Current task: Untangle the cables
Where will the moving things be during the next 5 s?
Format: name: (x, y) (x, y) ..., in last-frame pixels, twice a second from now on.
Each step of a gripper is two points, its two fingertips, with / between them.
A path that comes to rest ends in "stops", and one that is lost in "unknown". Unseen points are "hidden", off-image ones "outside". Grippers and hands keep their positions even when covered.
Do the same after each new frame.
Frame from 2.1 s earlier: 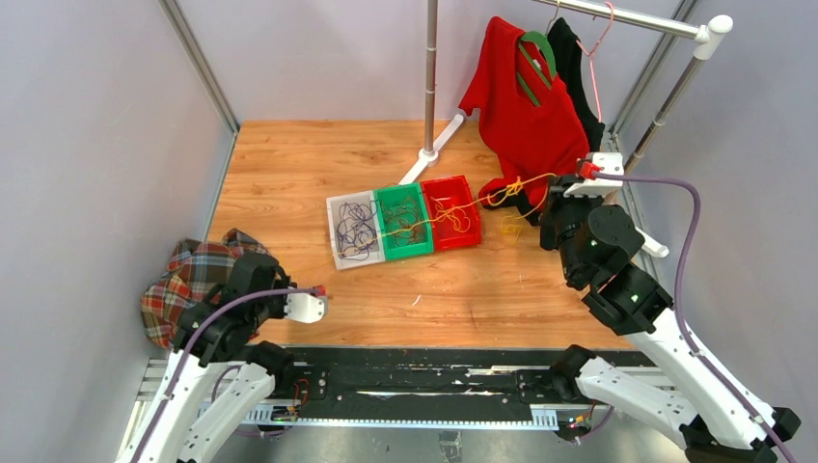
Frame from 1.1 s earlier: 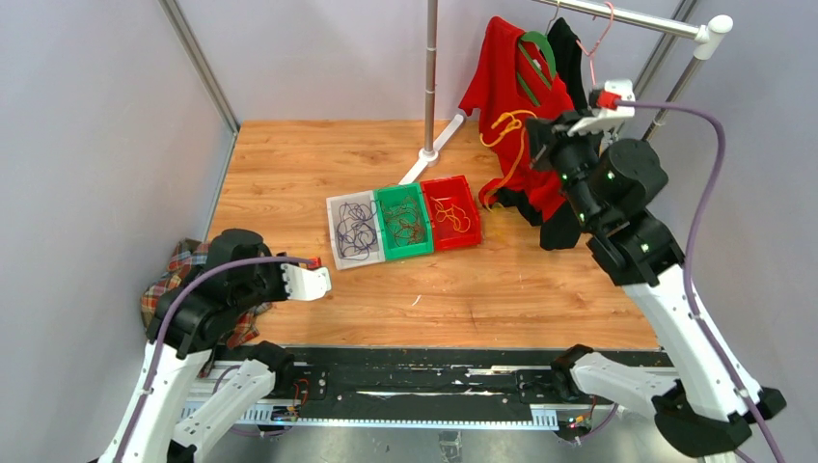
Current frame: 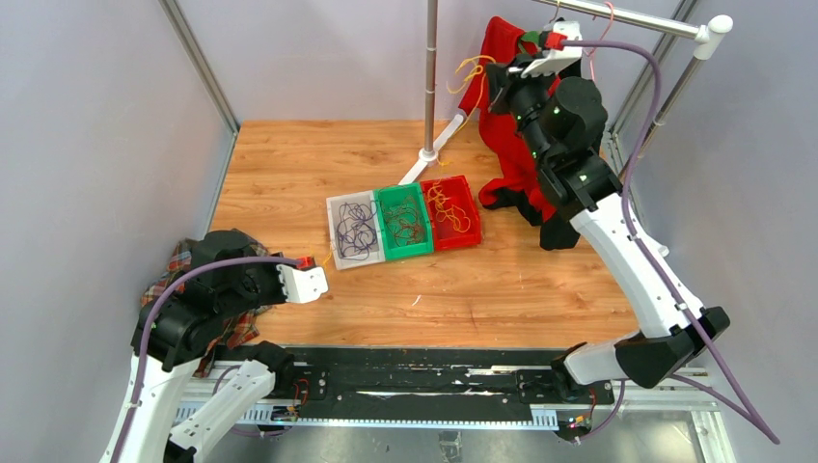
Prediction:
long yellow cable: (461, 114) (468, 143) (478, 106) (464, 156) (449, 208) (449, 212) stops
robot's right gripper: (487, 64)/(488, 64) (475, 97)/(476, 97) (487, 59)/(487, 59) (475, 75)/(476, 75) (465, 121)/(466, 121) (464, 180)/(465, 180) (455, 189)/(464, 185) (448, 181)/(470, 172) (444, 217)/(453, 215) (448, 222)/(449, 221) (447, 202)/(452, 201)

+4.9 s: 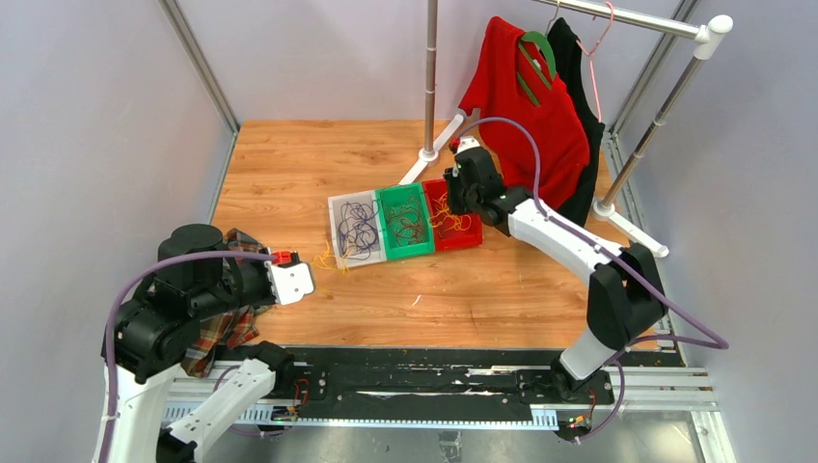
thin yellow cable: (330, 258) (334, 260) (387, 225) (440, 203) (448, 206) (446, 212) stops
robot's left gripper: (303, 265)/(303, 265) (306, 264)/(306, 264) (353, 223)/(353, 223) (428, 189)/(428, 189) (442, 194)/(442, 194) (444, 221)/(444, 221) (438, 203)/(441, 235) (432, 153)/(445, 194) (330, 167)/(358, 197) (271, 226)/(306, 235) (286, 240)/(318, 245)
robot's right gripper: (449, 202)/(454, 200) (447, 219)/(448, 219) (450, 207)/(467, 206) (497, 196)/(525, 199) (512, 202)/(539, 207) (510, 214)/(536, 219) (519, 210)/(546, 217) (517, 210)/(545, 216) (511, 220)/(540, 226) (555, 240)/(585, 251) (587, 249)/(614, 265)

